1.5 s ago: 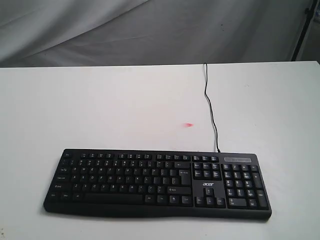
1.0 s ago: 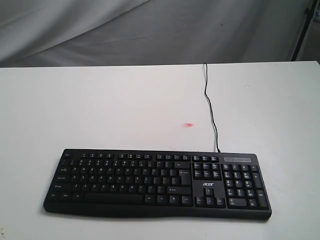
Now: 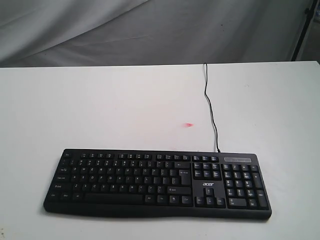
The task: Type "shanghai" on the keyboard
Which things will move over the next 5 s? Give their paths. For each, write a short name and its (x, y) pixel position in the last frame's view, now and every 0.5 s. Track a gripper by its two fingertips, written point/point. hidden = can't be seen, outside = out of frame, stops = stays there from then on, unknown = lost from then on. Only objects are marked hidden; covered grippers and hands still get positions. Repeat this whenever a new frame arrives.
robot's right gripper: outside outside outside outside outside outside outside (151, 9)/(151, 9) (85, 98)/(85, 98) (77, 157)/(77, 157) (68, 172)/(68, 172)

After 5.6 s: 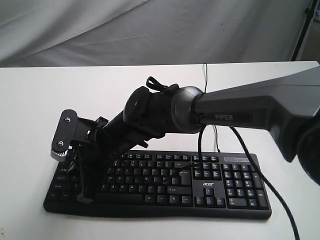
robot's right gripper: (71, 173)/(71, 173) (75, 178)/(75, 178) (75, 179)/(75, 179) (76, 178)/(76, 178) (76, 177)/(76, 177) (77, 177)/(77, 177) (78, 179)/(78, 179) (74, 165)/(74, 165) (86, 157)/(86, 157) (105, 158)/(105, 158) (109, 158)/(109, 158)

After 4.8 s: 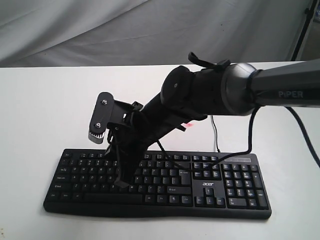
robot's right gripper: (108, 158)/(108, 158) (113, 164)/(113, 164) (115, 170)/(115, 170) (115, 171)/(115, 171) (114, 177)/(114, 177) (114, 178)/(114, 178) (114, 177)/(114, 177) (115, 179)/(115, 179) (115, 180)/(115, 180) (105, 173)/(105, 173) (80, 170)/(80, 170)

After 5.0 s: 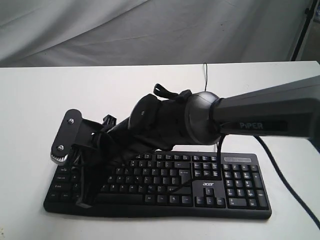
robot's right gripper: (77, 170)/(77, 170) (55, 168)/(55, 168) (61, 170)/(61, 170) (64, 171)/(64, 171) (66, 176)/(66, 176) (68, 177)/(68, 177) (69, 179)/(69, 179) (67, 172)/(67, 172) (105, 168)/(105, 168) (114, 175)/(114, 175) (112, 179)/(112, 179)

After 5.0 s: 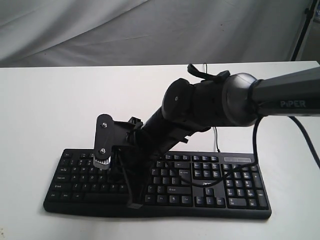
robot's right gripper: (112, 178)/(112, 178) (115, 186)/(115, 186) (115, 189)/(115, 189) (115, 188)/(115, 188) (116, 187)/(116, 187) (118, 188)/(118, 188) (117, 186)/(117, 186) (104, 170)/(104, 170) (105, 173)/(105, 173) (106, 176)/(106, 176) (107, 178)/(107, 178)

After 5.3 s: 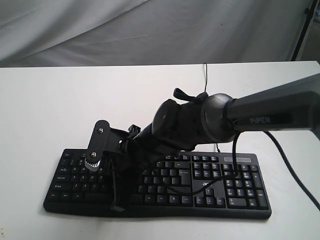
robot's right gripper: (107, 179)/(107, 179) (103, 170)/(103, 170) (111, 169)/(111, 169) (111, 172)/(111, 172) (113, 174)/(113, 174) (114, 175)/(114, 175) (114, 177)/(114, 177) (115, 177)/(115, 177) (80, 169)/(80, 169) (64, 174)/(64, 174) (65, 174)/(65, 174)

